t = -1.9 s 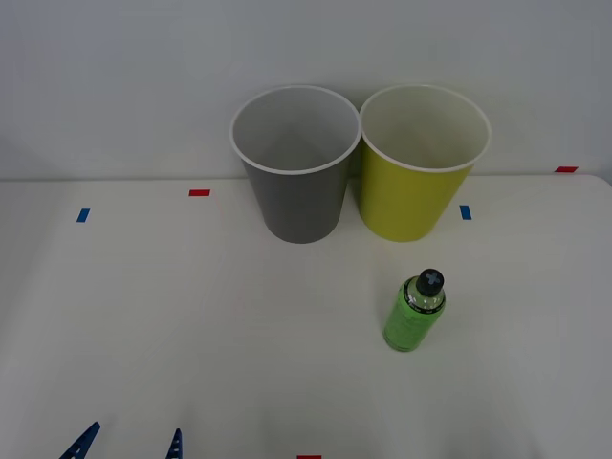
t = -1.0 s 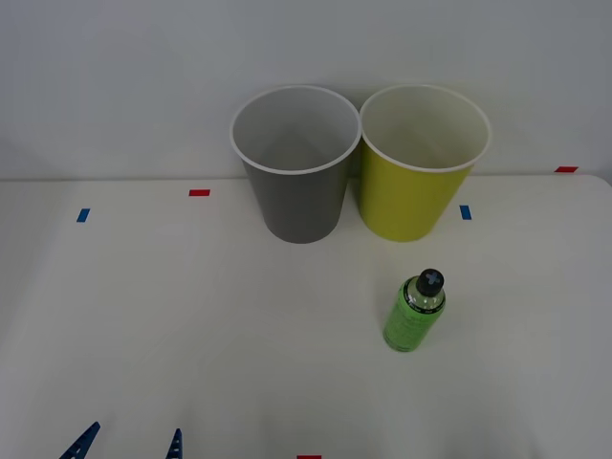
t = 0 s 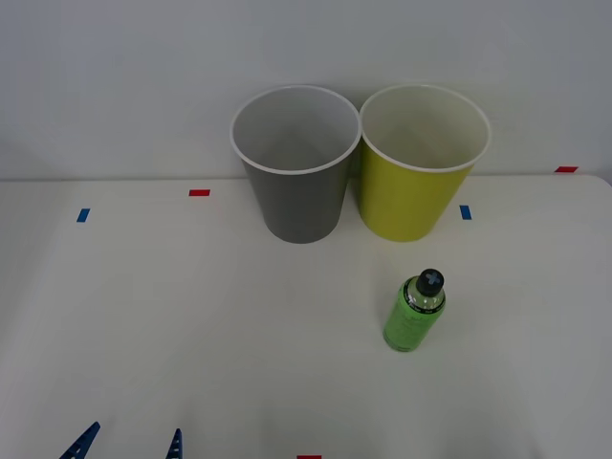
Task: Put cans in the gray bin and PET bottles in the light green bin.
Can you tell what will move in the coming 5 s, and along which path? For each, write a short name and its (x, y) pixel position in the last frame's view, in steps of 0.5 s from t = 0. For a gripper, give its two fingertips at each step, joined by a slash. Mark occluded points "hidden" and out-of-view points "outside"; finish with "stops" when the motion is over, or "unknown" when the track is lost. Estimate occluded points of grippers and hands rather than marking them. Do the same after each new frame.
robot's right gripper: outside outside outside outside (456, 436)/(537, 424) (434, 390)/(509, 376) (413, 357)/(484, 344) (391, 321)/(457, 307) (380, 299)/(443, 284) (383, 289)/(436, 277) (403, 283)/(415, 281)

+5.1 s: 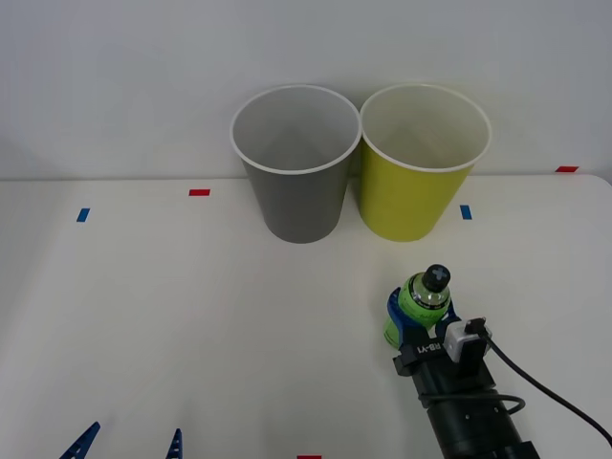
green PET bottle with black cap: (418, 309) (415, 294) (428, 262) (443, 219) (467, 112) (480, 45) (461, 42) (451, 39) (444, 68) (432, 124) (420, 181)
robot's right gripper: (403, 283)/(415, 281) (398, 271)/(411, 268) (407, 241)/(421, 238) (417, 205)/(431, 202) (442, 85)/(458, 84) (463, 12)/(480, 12) (442, 22)/(457, 21) (433, 19)/(447, 18) (421, 16)/(463, 12) (416, 32)/(495, 26) (430, 136)/(512, 132)

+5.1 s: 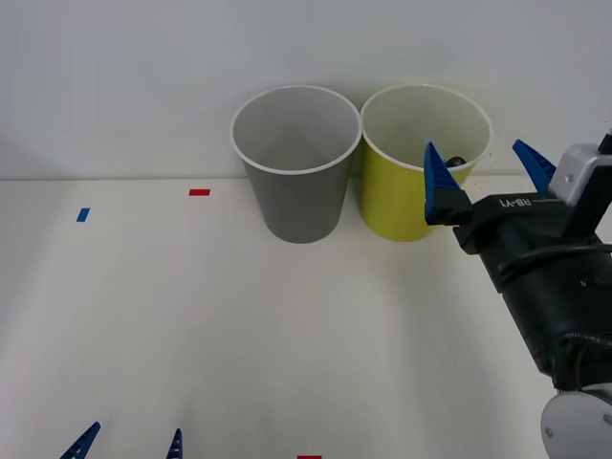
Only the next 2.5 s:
robot's right gripper: (434, 147)/(515, 144) (467, 249)/(549, 246) (477, 282)/(559, 277) (479, 305)/(563, 298) (498, 407)/(584, 404) (493, 454)/(577, 456)

